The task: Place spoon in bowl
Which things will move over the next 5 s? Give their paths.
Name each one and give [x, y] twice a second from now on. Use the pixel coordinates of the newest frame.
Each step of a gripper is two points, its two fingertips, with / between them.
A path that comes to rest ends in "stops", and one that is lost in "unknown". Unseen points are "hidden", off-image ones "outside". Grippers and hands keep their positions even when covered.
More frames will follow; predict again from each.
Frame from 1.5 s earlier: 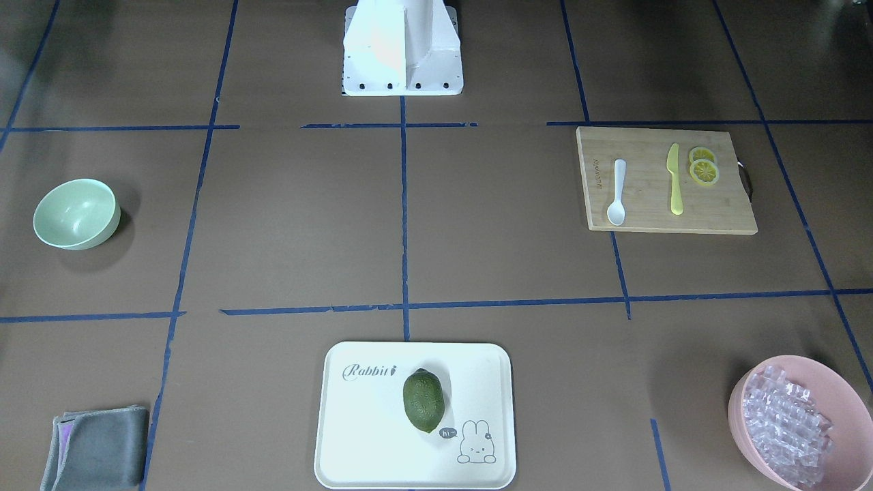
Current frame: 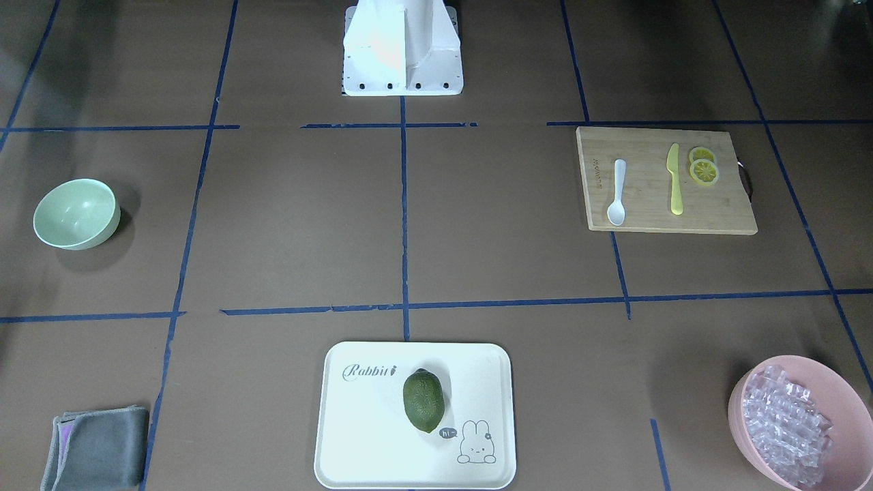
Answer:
mint green bowl: [76, 214] [76, 214] [76, 214] [76, 214] [101, 211] [218, 202] [351, 197] [392, 226] [395, 229] stops
robot's left gripper: outside outside outside outside outside outside outside outside outside outside/[850, 141] [789, 182]/[745, 163]
robot's right gripper: outside [36, 201]/outside [63, 207]/[16, 215] [66, 222]/[35, 226] [67, 221]/[65, 222] [177, 203]/[175, 203] [325, 201]/[323, 201] [361, 224]/[359, 224] [371, 228]/[366, 227] [373, 220]/[339, 217] [280, 219]/[234, 214]

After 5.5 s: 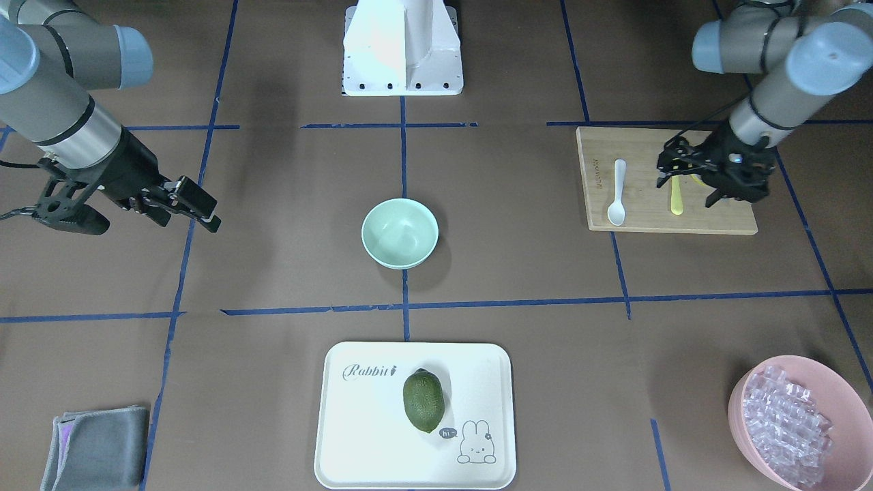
white plastic spoon: [618, 195] [618, 195] [618, 195] [619, 196] [619, 196] [597, 196] [551, 197] [479, 203] [450, 213] [420, 222] [404, 227]
robot's left gripper: [704, 205]/[658, 187] [648, 207]/[607, 192] [637, 202]/[600, 190] [633, 201]/[603, 192] [622, 198]/[612, 195] [612, 195]/[606, 193] [552, 200]/[545, 197] [469, 208]/[462, 205] [417, 218]/[410, 215] [411, 218]/[402, 214] [420, 227]/[400, 219]
robot's right gripper: [216, 228]/[171, 222] [203, 229]/[157, 224] [202, 232]/[156, 226] [205, 232]/[158, 227] [212, 231]/[165, 226] [216, 232]/[169, 227] [201, 236]/[154, 230] [189, 241]/[142, 233] stops

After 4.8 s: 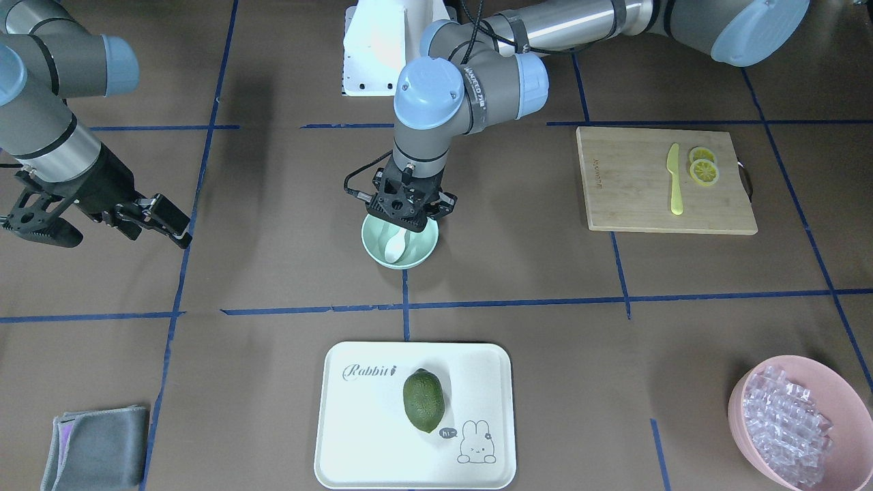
robot's left gripper: [416, 223]/[401, 217] [432, 236]/[405, 227] [564, 252]/[513, 237] [750, 246]/[697, 230] outside/[863, 182] outside stops
robot's right gripper: [188, 244]/[142, 236] [177, 235]/[130, 228] [57, 220]/[4, 219] outside outside outside outside outside stops

